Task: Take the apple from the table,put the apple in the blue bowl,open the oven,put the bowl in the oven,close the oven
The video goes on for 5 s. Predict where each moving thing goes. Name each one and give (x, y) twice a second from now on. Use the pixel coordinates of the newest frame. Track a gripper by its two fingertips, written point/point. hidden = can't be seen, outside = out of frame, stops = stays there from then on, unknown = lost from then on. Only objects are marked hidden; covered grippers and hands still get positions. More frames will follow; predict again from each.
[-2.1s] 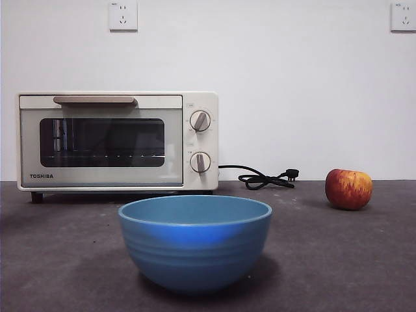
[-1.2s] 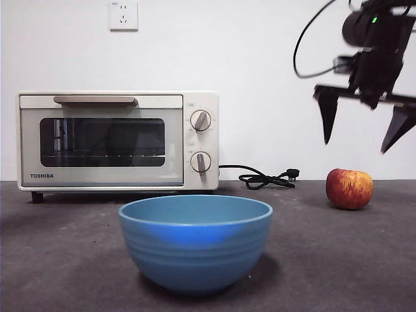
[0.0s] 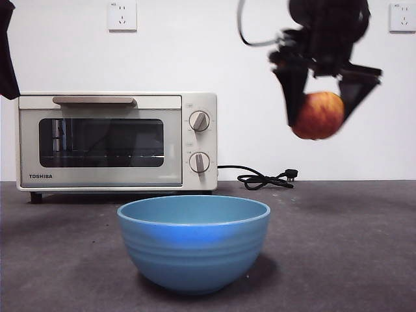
red apple: (318, 116) (241, 129) (200, 182) (203, 207) (204, 220) (188, 227) stops
oven door with glass window: (101, 140) (101, 140) (101, 140) (101, 140) (101, 140) (101, 140) (101, 140) (101, 140) (100, 141) (96, 142) (90, 164)
left gripper: (12, 99)/(18, 96) (6, 101)/(14, 98) (7, 101)/(14, 98) (9, 100)/(16, 97) (12, 99)/(18, 96) (36, 85)/(42, 81) (73, 65)/(76, 62) (97, 91)/(100, 89) (103, 100)/(106, 98) (104, 104)/(107, 102) (74, 169)/(80, 166)
right gripper: (291, 126)/(339, 127) (209, 143)/(265, 145) (156, 199)/(229, 196) (153, 222)/(233, 216) (140, 220)/(235, 216) (147, 114)/(228, 138) outside outside outside outside outside

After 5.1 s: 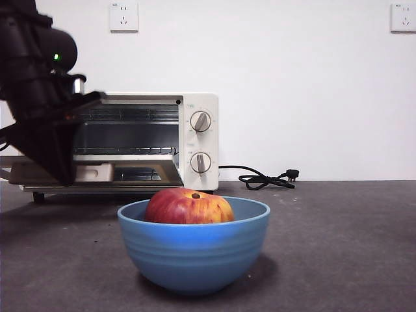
red apple: (188, 227) (188, 227) (188, 227) (188, 227) (188, 227) (188, 227) (188, 227) (177, 194) (146, 110) (126, 107) (128, 119)
blue bowl: (193, 244) (193, 244) (193, 244) (193, 244) (193, 244) (193, 244) (193, 244) (179, 210) (144, 123) (122, 117) (123, 126)
oven door with glass window: (89, 170) (88, 174) (86, 193) stops
left gripper: (66, 185)/(73, 182) (62, 201)/(69, 198) (57, 216)/(64, 213) (46, 144)/(53, 141) (2, 50)/(8, 47) outside outside outside outside outside outside
right gripper: outside outside outside outside (294, 96)/(298, 100) (247, 177)/(275, 185) (234, 205)/(262, 210) (224, 194)/(243, 198) (198, 122)/(202, 124) (161, 125)/(163, 128) (155, 134)/(157, 137)

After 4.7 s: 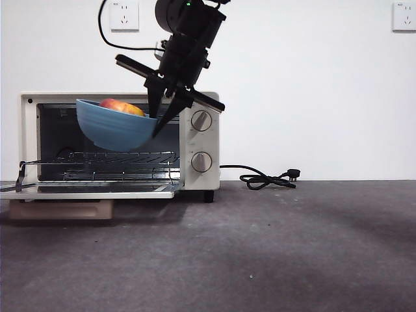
red apple: (121, 118) (132, 120) (140, 126) (138, 133) (131, 135) stops
blue bowl: (116, 126) (127, 127) (135, 132) (134, 141) (128, 144) stops
right gripper: (151, 134)/(153, 137) (158, 134)/(160, 138) (164, 139)/(167, 143) (161, 142)/(175, 151) (158, 133)/(180, 145) (170, 105)/(195, 112) (177, 47)/(203, 53) (174, 5)/(189, 8) outside outside outside

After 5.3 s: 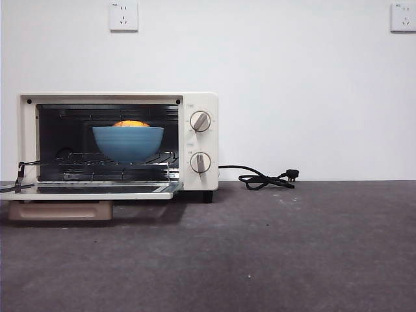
blue bowl: (128, 144) (128, 144) (128, 144) (129, 142) (132, 135) stops
oven door with glass window: (86, 194) (86, 194) (86, 194) (86, 189) (88, 168) (95, 153) (102, 142) stops

